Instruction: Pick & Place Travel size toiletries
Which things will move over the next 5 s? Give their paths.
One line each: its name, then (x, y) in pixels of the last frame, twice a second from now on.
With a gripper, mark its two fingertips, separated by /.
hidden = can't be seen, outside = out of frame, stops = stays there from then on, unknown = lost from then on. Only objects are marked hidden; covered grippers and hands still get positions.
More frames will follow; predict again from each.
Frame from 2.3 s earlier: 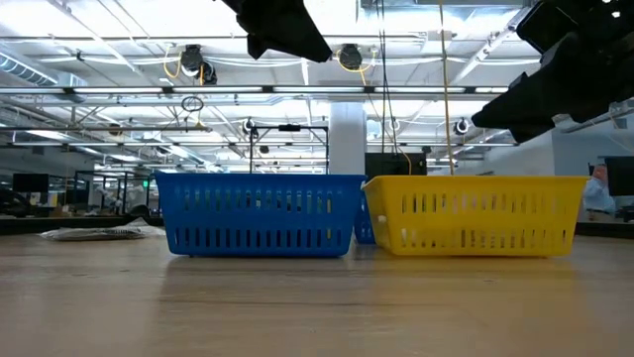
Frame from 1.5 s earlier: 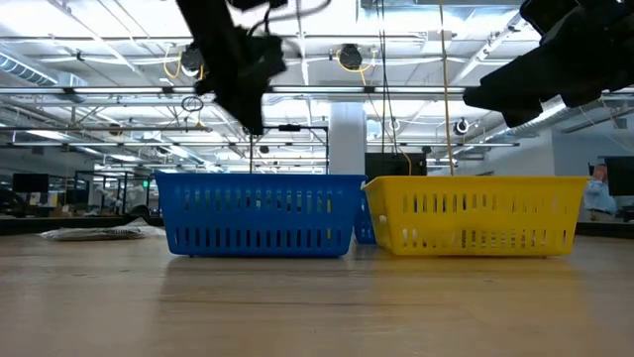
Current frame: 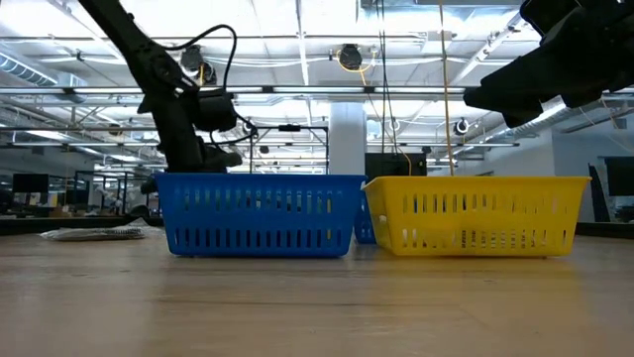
gray oval item in clear bag: hidden hidden hidden hidden (265, 133) (290, 60) (298, 13) (340, 7) (358, 6) (360, 15) (356, 28)
robot's left gripper: (194, 226)/(217, 220) (194, 234)/(214, 227) (212, 229)/(213, 228) (236, 186)/(236, 186) (256, 106)/(256, 106) (274, 16)/(274, 16) outside outside outside outside outside
robot's right gripper: (485, 84)/(470, 99) (485, 84)/(470, 98) (485, 84)/(470, 99) (485, 84)/(470, 99) (482, 86)/(468, 100) (442, 77)/(435, 89) (409, 36)/(401, 54) (391, 32)/(381, 51) (381, 16)/(361, 42) outside/(358, 17) (368, 16)/(365, 19)

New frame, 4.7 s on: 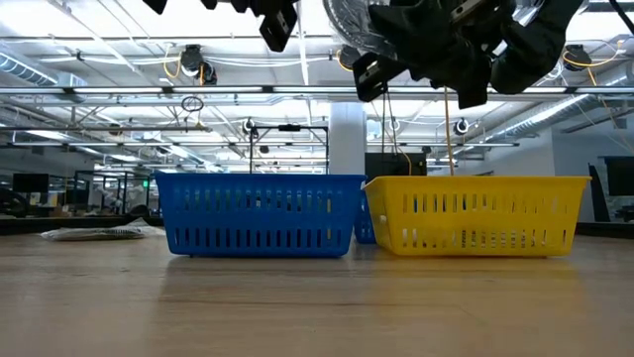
gray oval item in clear bag: (363, 20) (352, 34) (349, 127) (390, 126) (416, 141) (411, 149) (405, 162) (409, 180) hidden hidden hidden
robot's left gripper: outside outside (288, 16)/(285, 3) (280, 45)/(279, 34) (282, 57)/(283, 49) stops
robot's right gripper: (369, 12)/(365, 16) (363, 29)/(360, 32) (352, 116)/(351, 118) (388, 121)/(387, 123) (418, 133)/(419, 135) (409, 147)/(410, 149) (403, 156)/(404, 161) (401, 148)/(402, 159) (408, 147)/(415, 154) (429, 178)/(440, 185) (440, 204)/(452, 210)

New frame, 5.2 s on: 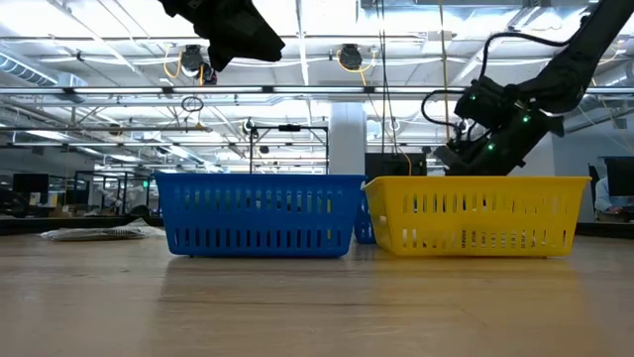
pale flat item in clear bag: hidden hidden hidden hidden hidden hidden (386, 125) (394, 147) (403, 168) (409, 185) (409, 185)
robot's left gripper: (282, 57)/(283, 49) (282, 57)/(283, 49) (282, 57)/(283, 49) (282, 57)/(283, 50) (282, 57)/(283, 50) (282, 58)/(283, 50) (282, 58)/(283, 50) (282, 58)/(283, 50) (282, 58)/(283, 50) (254, 96)/(258, 91) (162, 151)/(167, 152)
robot's right gripper: (438, 210)/(450, 217) (426, 216)/(437, 225) (423, 222)/(435, 231) (425, 224)/(433, 230) (424, 222)/(424, 222) (407, 168)/(407, 168) (409, 120)/(409, 120) (423, 143)/(423, 143) (424, 144)/(424, 144) (419, 137)/(419, 146) (411, 119)/(411, 131)

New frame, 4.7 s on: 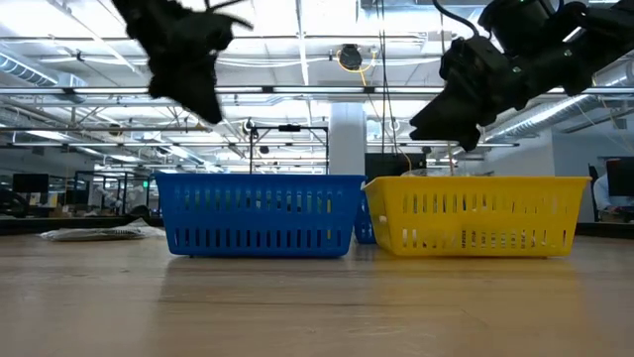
round black brush in clear bag: (101, 233) (101, 233) (101, 233) (101, 233) (101, 233) (98, 234) (98, 231) (147, 182) (221, 108) (282, 75) (315, 64)
robot's left gripper: (218, 125)/(222, 122) (145, 169)/(150, 170) (128, 200)/(140, 204) (126, 227)/(140, 230) (130, 236)/(142, 236) (135, 237)/(136, 237) (136, 231)/(136, 231) (177, 153)/(177, 153) (224, 44)/(224, 44) (277, 37)/(277, 37) (312, 16)/(312, 16)
robot's right gripper: (412, 123)/(413, 135) (411, 119)/(411, 132) (411, 119)/(411, 132) (411, 119)/(411, 132) (411, 119)/(411, 132) (411, 119)/(411, 132) (411, 119)/(411, 132) (411, 119)/(411, 132) (410, 118)/(410, 131) (402, 81)/(400, 97) (399, 63)/(395, 81)

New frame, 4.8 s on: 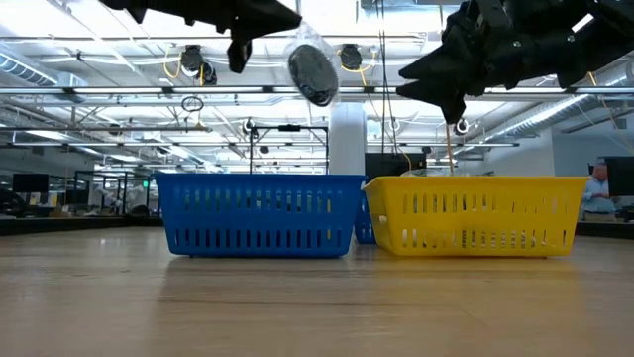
round black brush in clear bag: (313, 71) (317, 53) (321, 34) (324, 28) (327, 30) (329, 32) (338, 59) (376, 113) (397, 139) (405, 156) (398, 175)
robot's left gripper: (302, 21)/(302, 21) (316, 2)/(316, 2) outside outside outside outside outside (307, 25)/(311, 15) (303, 41)/(307, 33) (302, 51)/(306, 44) (297, 67)/(302, 61)
robot's right gripper: (401, 74)/(399, 90) (388, 65)/(384, 83) (371, 52)/(365, 74) (347, 34)/(337, 64) (349, 12)/(335, 41) (343, 27)/(341, 31) (343, 40)/(342, 43) (378, 109)/(377, 112) (405, 129)/(405, 131) (411, 148)/(412, 151) (409, 142)/(411, 153)

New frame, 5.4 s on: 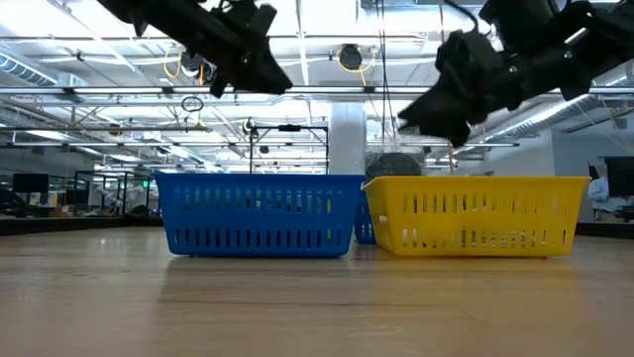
round black brush in clear bag: (394, 178) (403, 179) (408, 180) stops
robot's left gripper: (287, 91)/(293, 86) (282, 162)/(288, 158) (284, 204)/(289, 198) (283, 228)/(289, 221) (286, 233)/(292, 226) (288, 236)/(294, 230) (292, 232)/(292, 232) (299, 158)/(299, 158) (266, 183)/(268, 181) (253, 226)/(266, 217) (260, 232)/(275, 220)
robot's right gripper: (400, 120)/(401, 134) (403, 81)/(402, 96) (407, 93)/(405, 107) (407, 93)/(405, 107) (407, 93)/(405, 107) (407, 93)/(405, 107) (408, 96)/(406, 110) stops

